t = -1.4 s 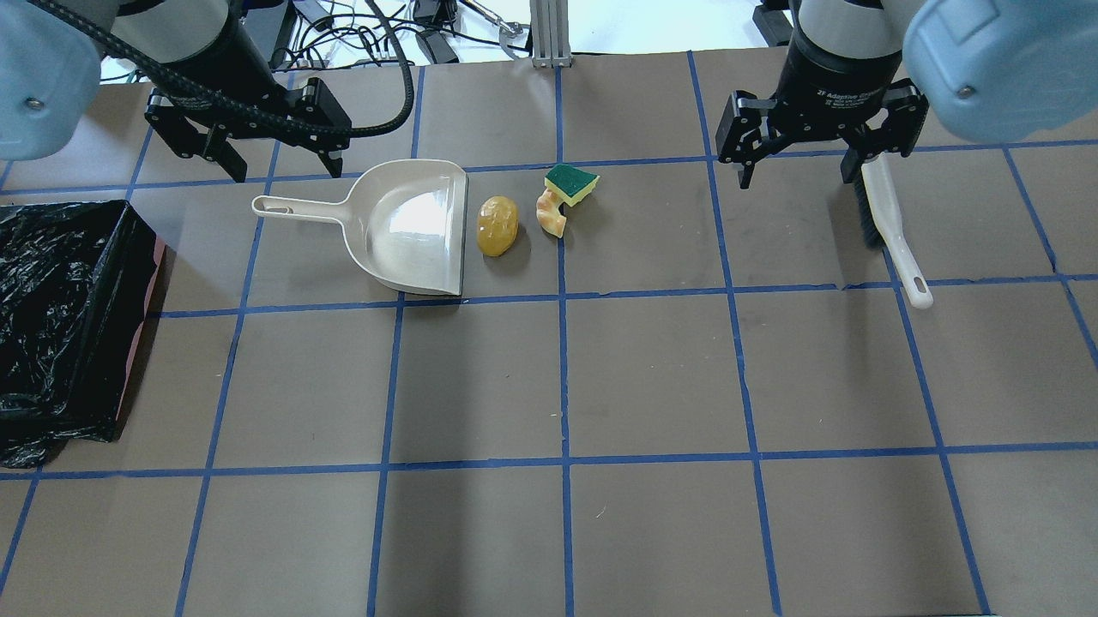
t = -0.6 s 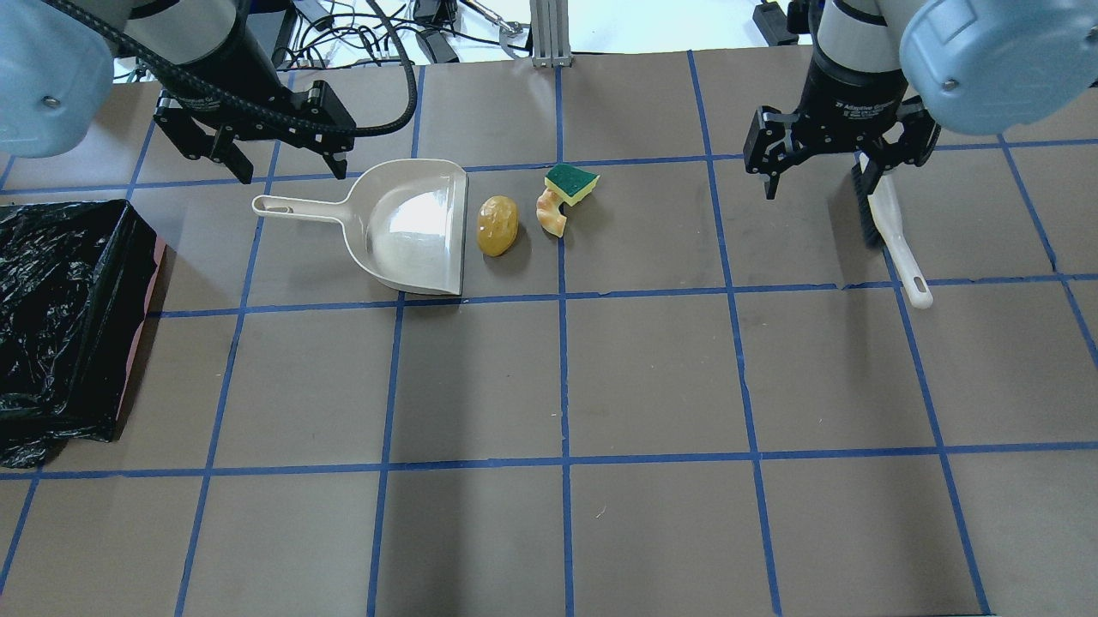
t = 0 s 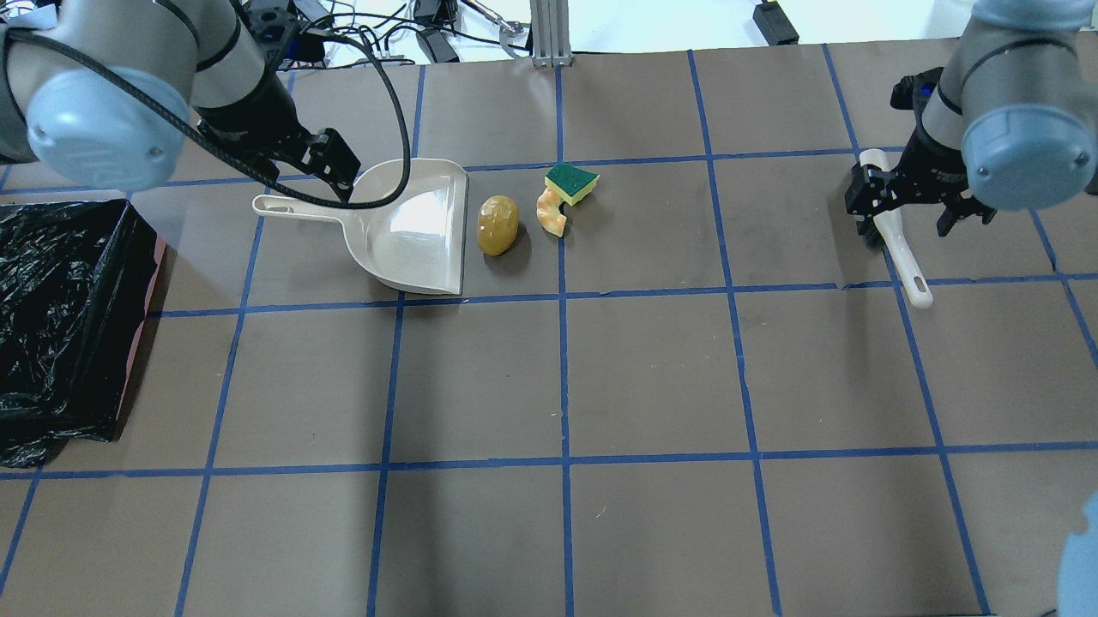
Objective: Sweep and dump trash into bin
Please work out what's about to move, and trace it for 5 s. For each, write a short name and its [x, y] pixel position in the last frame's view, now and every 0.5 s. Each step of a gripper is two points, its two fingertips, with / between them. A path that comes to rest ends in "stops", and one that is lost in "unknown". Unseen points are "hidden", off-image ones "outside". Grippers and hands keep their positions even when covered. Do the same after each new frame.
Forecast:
white hand brush: [889, 225] [889, 225] [889, 225] [889, 225] [861, 212] [820, 192] [715, 195] [639, 196] [607, 197] [582, 203] [556, 212]
green and yellow sponge: [571, 183] [571, 183] [571, 183] [571, 183] [571, 183] [571, 183] [571, 183] [571, 183] [563, 183] [547, 185] [524, 189]
robot's left gripper: [280, 183]/[348, 198] [324, 185]/[355, 230] [307, 180]/[314, 231] [306, 187]/[303, 234] [309, 194]/[304, 240] [308, 201]/[303, 247] [304, 208]/[302, 238] [303, 214]/[302, 231] stops
robot's right gripper: [862, 231]/[936, 233] [885, 267]/[950, 270] [881, 267]/[943, 270] [885, 269]/[926, 270] [895, 270]/[915, 270] [845, 243]/[865, 241] [703, 241]/[722, 240] [634, 244]/[652, 244] [599, 247]/[616, 248] [570, 253]/[588, 254] [547, 262]/[565, 265]

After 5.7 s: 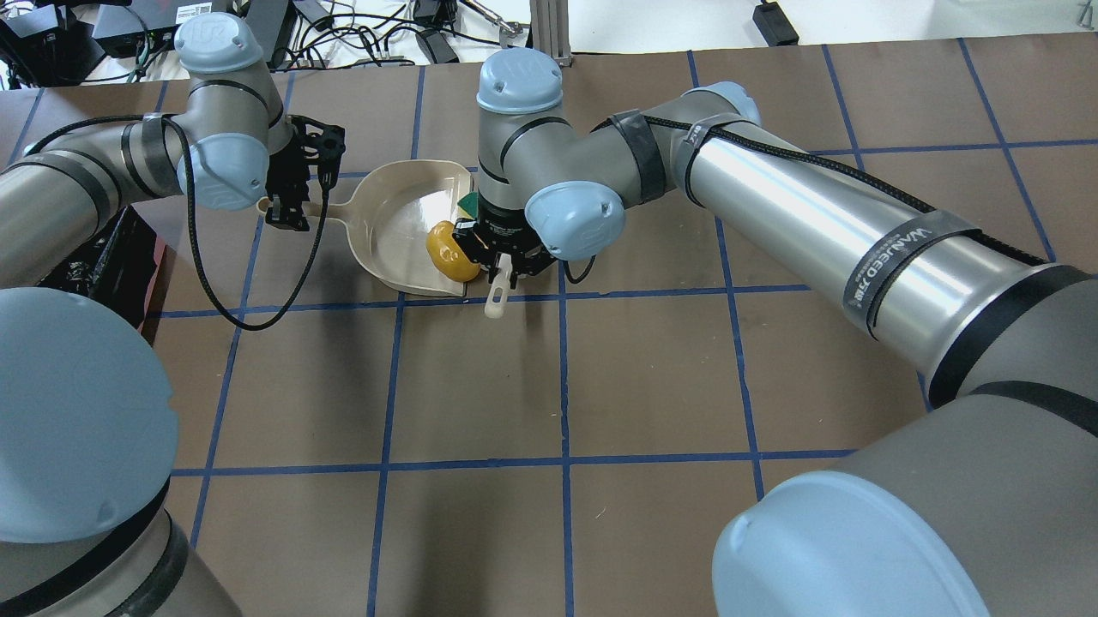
white hand brush: [510, 231] [466, 244] [428, 250] [450, 235] [491, 220] [505, 232] [520, 244] [490, 256] [457, 274] [447, 245] [524, 182]
yellow-brown potato: [453, 252] [425, 263] hidden hidden [408, 254] [408, 254] [408, 254] [402, 256] stops
green and yellow sponge: [479, 206] hidden hidden [386, 223] stops
robot's right gripper: [492, 280]/[510, 284] [441, 289]/[459, 295] [398, 290]/[416, 298] [411, 277]/[430, 284] [497, 266]/[516, 268] [517, 271]/[536, 272] [514, 292]/[531, 294] [470, 298]/[487, 303] [433, 316]/[450, 321] [407, 293]/[424, 300] [497, 228]/[516, 234]

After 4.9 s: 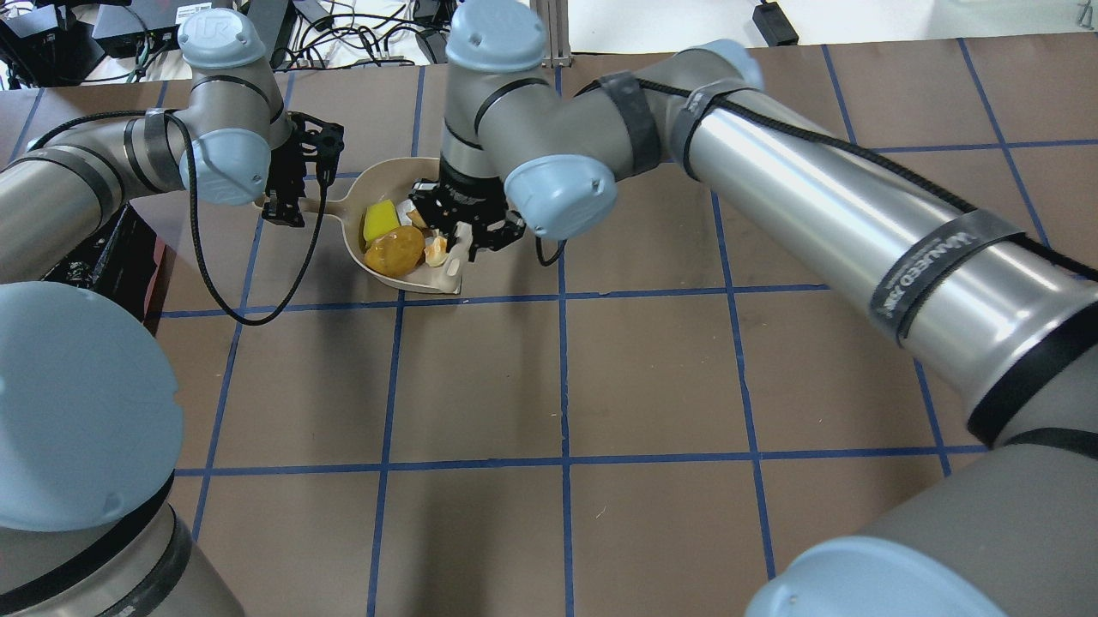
beige dustpan: [388, 221] [390, 221] [388, 214] [365, 207] [210, 224] [72, 244] [3, 260] [3, 267] [3, 260] [2, 237] [3, 240]
white hand brush: [467, 199] [681, 137] [838, 138] [896, 190] [891, 203] [888, 207] [887, 206] [886, 207] stops
yellow-brown potato: [395, 252] [397, 251] [397, 244] [372, 240] [209, 261] [68, 278] hidden hidden hidden hidden hidden
green and yellow sponge: [381, 221] [383, 220] [383, 213] [360, 207] [210, 221] hidden hidden hidden hidden [24, 331] [22, 333]
small croissant: [434, 233] [438, 233] [439, 225] [416, 219] [263, 237] [111, 258] [15, 273] hidden hidden [39, 382] [40, 381]
robot's left gripper: [303, 210]/[299, 227] [304, 211]/[301, 228] [307, 205]/[304, 223] [276, 203]/[272, 221] [138, 218]/[130, 238] outside outside outside outside outside outside
robot's right gripper: [453, 250]/[471, 257] [662, 175]/[682, 178] [860, 178]/[879, 180] [904, 235]/[923, 235] [894, 253]/[913, 253] stops

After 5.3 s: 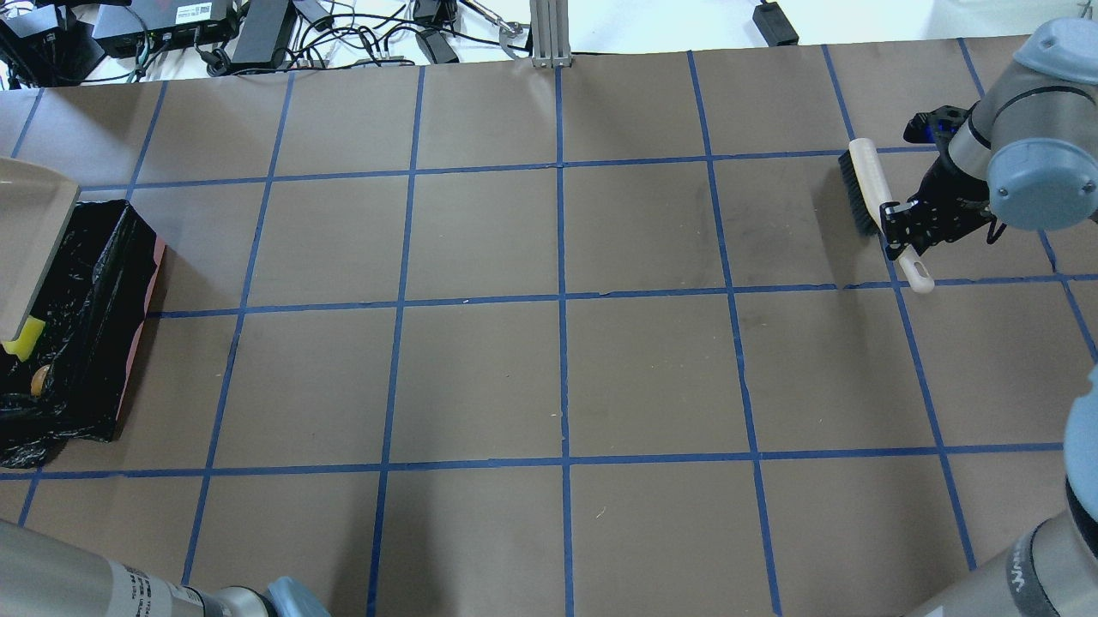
beige dustpan: [3, 245] [105, 188] [270, 188] [352, 198] [381, 205] [383, 212] stops
robot's left gripper: outside outside [187, 161]/[177, 178] [277, 175]/[270, 191] [301, 177]/[294, 193] [304, 191]/[297, 207] stops
robot's right gripper: [889, 256]/[907, 256] [879, 252]/[924, 252] [890, 227]/[946, 226] [857, 170]/[935, 161] [800, 171]/[892, 156] [789, 202]/[883, 187] [783, 222]/[874, 207] stops

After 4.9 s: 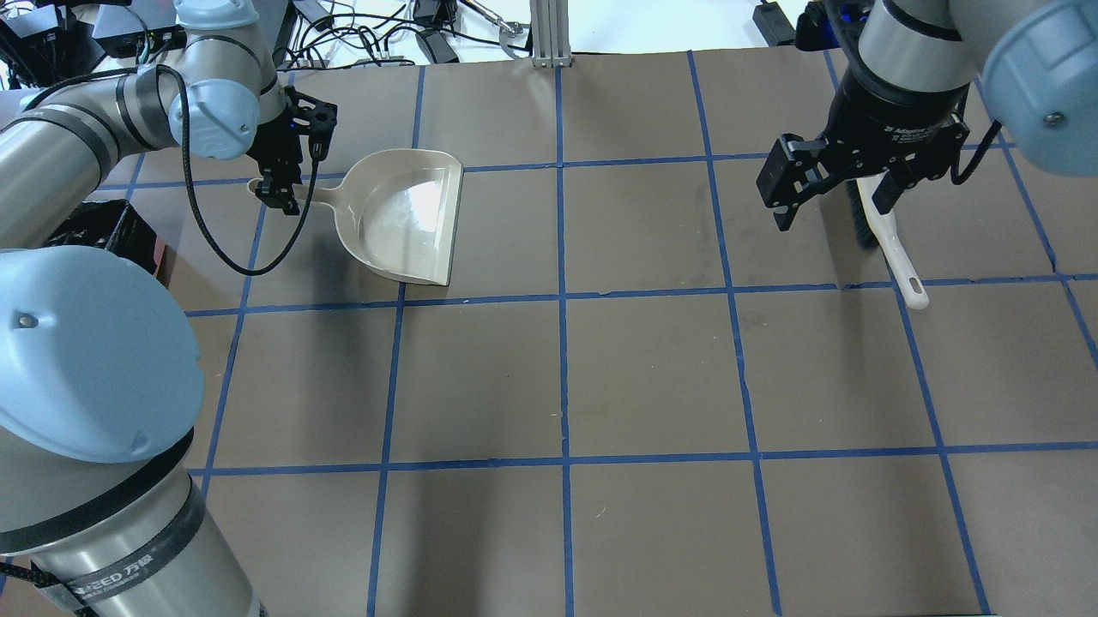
robot's left gripper: [299, 197]/[294, 216] [288, 178]/[284, 203] [266, 167]/[276, 191] [280, 157]/[330, 177] [305, 156]/[381, 156] [293, 177]/[374, 176] [267, 188]/[354, 182] [257, 187]/[346, 182] [242, 199]/[333, 192] [205, 196]/[297, 186] [207, 199]/[299, 189]
robot's right gripper: [782, 223]/[873, 209] [782, 224]/[872, 210] [782, 225]/[872, 211] [780, 217]/[870, 203] [779, 199]/[870, 185] [778, 187]/[868, 173] [777, 191]/[866, 177] stops

